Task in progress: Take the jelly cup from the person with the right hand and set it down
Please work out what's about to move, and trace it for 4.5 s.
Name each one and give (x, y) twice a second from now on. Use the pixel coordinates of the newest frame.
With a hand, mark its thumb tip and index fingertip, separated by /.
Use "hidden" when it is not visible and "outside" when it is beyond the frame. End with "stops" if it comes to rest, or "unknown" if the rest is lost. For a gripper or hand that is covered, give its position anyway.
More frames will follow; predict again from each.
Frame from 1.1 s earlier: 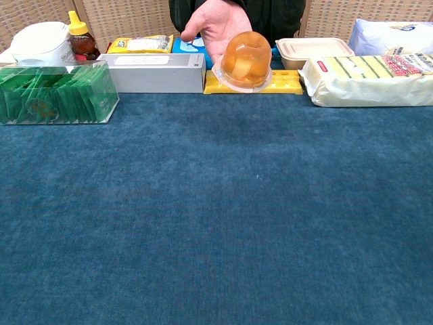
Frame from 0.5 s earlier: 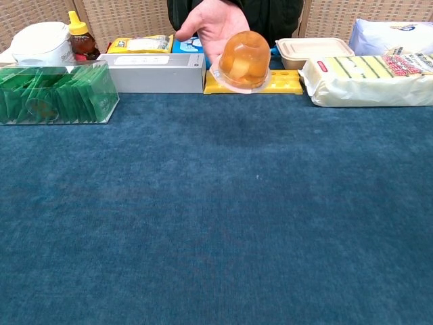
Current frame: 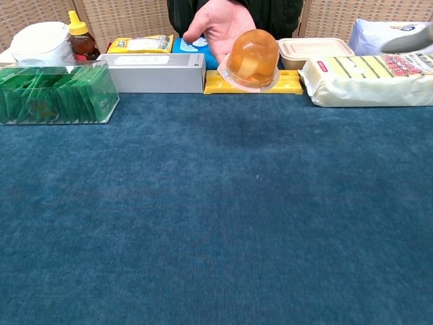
orange jelly cup: (250, 62) (249, 59) (251, 58) (257, 54) (286, 37) (323, 63) (273, 141) (272, 165) stops
human hand: (186, 39)/(248, 86) (183, 37)/(246, 83) (184, 36)/(249, 81) (187, 36)/(252, 80) (190, 26)/(259, 67) (172, 26)/(239, 69) (145, 9)/(204, 41) (137, 3)/(195, 34) (143, 3)/(201, 34) (150, 5)/(205, 37)
silver five-fingered robot hand: (383, 48)/(359, 0) (288, 76)/(250, 3) (273, 77)/(246, 23) (267, 65)/(248, 27) (300, 50)/(278, 8) (341, 79)/(312, 35) (289, 154)/(260, 116) (296, 154)/(258, 106) (363, 138)/(320, 72) outside

